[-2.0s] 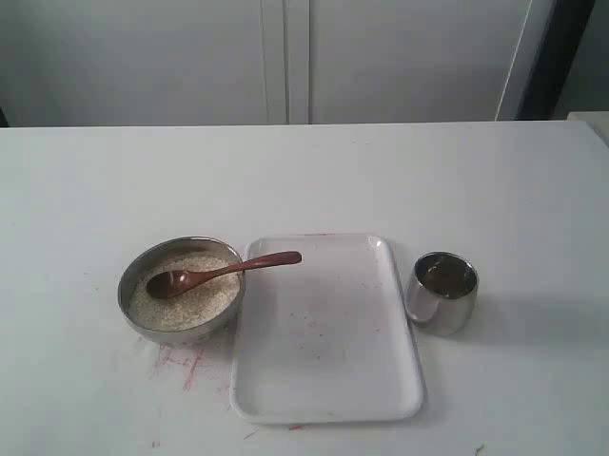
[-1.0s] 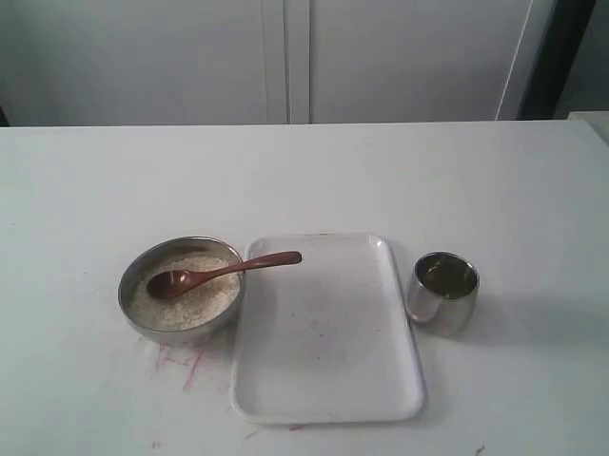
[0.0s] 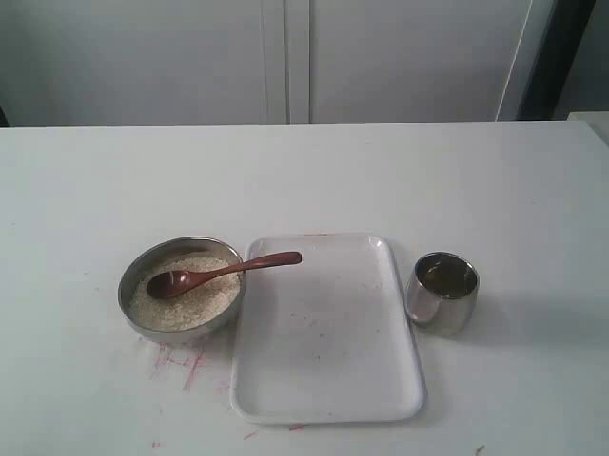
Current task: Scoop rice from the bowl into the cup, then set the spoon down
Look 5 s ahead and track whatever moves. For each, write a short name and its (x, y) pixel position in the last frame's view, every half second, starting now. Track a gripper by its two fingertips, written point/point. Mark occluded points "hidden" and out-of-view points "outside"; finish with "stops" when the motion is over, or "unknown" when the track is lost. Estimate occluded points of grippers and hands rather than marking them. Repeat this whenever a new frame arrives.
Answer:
robot's right gripper: outside outside outside outside outside outside outside outside (280, 86)/(280, 86) (248, 227)/(248, 226) (248, 231)/(248, 231)

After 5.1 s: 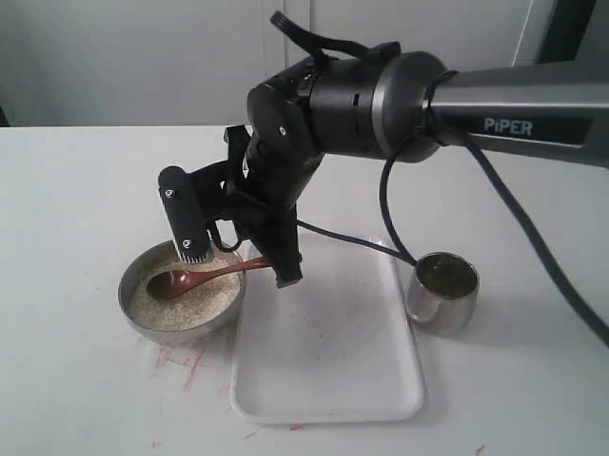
robot's right gripper: (247, 233)/(247, 233) (266, 232)/(266, 232) (251, 250)/(252, 239) (259, 275)/(252, 239) (264, 286)/(259, 251) (262, 282)/(258, 251) (262, 280)/(259, 253) (263, 285)/(260, 262) (267, 285)/(264, 265) (268, 284)/(265, 263) (263, 277)/(261, 264)

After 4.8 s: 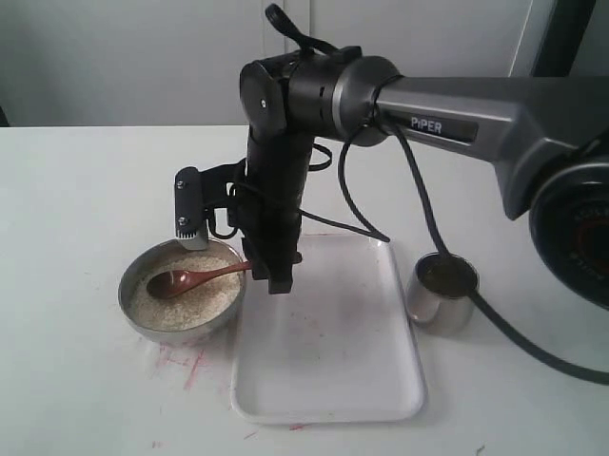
brown wooden spoon: (221, 273) (223, 276) (228, 240) (230, 198) (226, 217) (228, 237) (233, 255) (237, 265) (240, 276) (241, 280) (237, 280)
robot's right gripper: (263, 279)/(261, 262) (264, 277)/(262, 264) (272, 241)/(269, 227) (268, 188)/(262, 172) (262, 210)/(258, 193) (263, 234)/(259, 218) (268, 254)/(264, 237) (265, 267)/(262, 251) (271, 275)/(270, 259) (281, 282)/(280, 267) (273, 278)/(270, 262)

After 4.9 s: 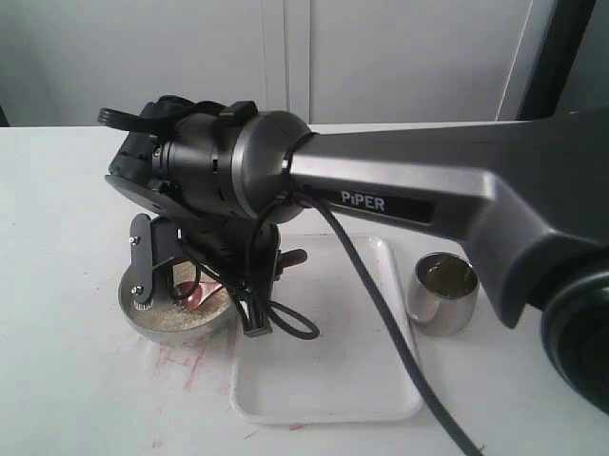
brown wooden spoon: (238, 278) (235, 287) (235, 281) (226, 273) (236, 258) (275, 234) (314, 210) (380, 196) (428, 216) (471, 226) (510, 209)
robot's right gripper: (273, 278)/(270, 262) (266, 291)/(265, 275) (273, 289)/(274, 273) (264, 286)/(269, 271) (262, 280)/(268, 265) (277, 232)/(283, 218) (330, 231)/(335, 216) (419, 221)/(424, 204) (481, 242)/(485, 225) (509, 251)/(516, 235) (549, 235)/(557, 219)

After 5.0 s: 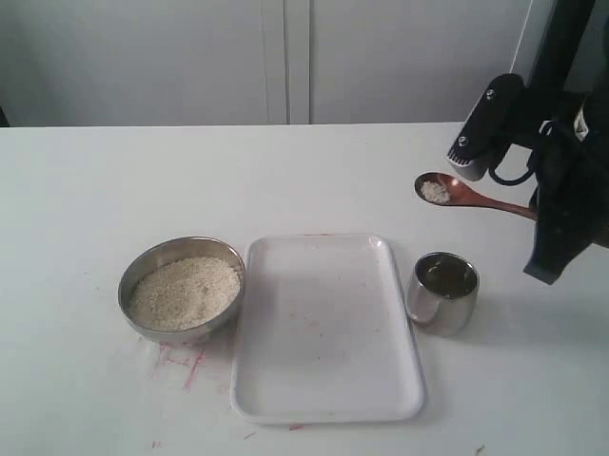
brown wooden spoon: (510, 209) (516, 221) (525, 232) (531, 238) (526, 237) (520, 228) (517, 229) (515, 230) (511, 232) (506, 235) (504, 232)
robot's right gripper: (549, 235)/(557, 219) (563, 264)/(571, 247) (580, 252)/(587, 234) (585, 255)/(589, 237) (576, 250)/(575, 231) (578, 229)/(573, 211) (577, 224)/(570, 206) (570, 218)/(561, 201) (571, 216)/(561, 200) (563, 211)/(551, 195) (555, 208)/(544, 192)

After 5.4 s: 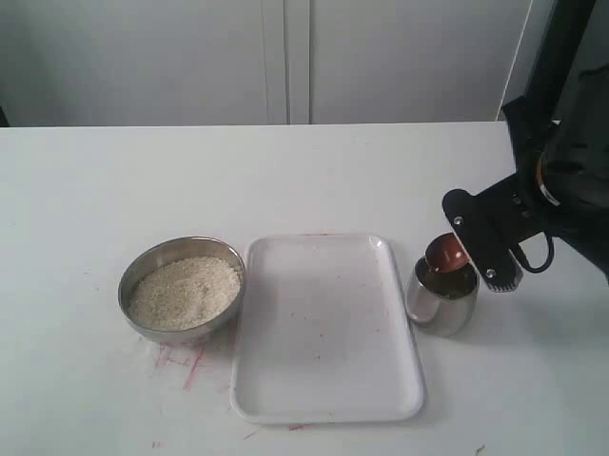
brown wooden spoon: (500, 229) (491, 187) (461, 79) (424, 66) (379, 66) (353, 66) (334, 110) (321, 159) (309, 202) (308, 222) (316, 247)
robot's right gripper: (555, 208)/(545, 192) (548, 207)/(540, 189) (468, 105)/(487, 95) (419, 110)/(438, 114) (362, 119)/(382, 123) (350, 92)/(372, 94) (336, 148)/(357, 147) (315, 179)/(335, 176) (316, 236)/(334, 232) (304, 240)/(323, 239) (316, 284)/(333, 284)

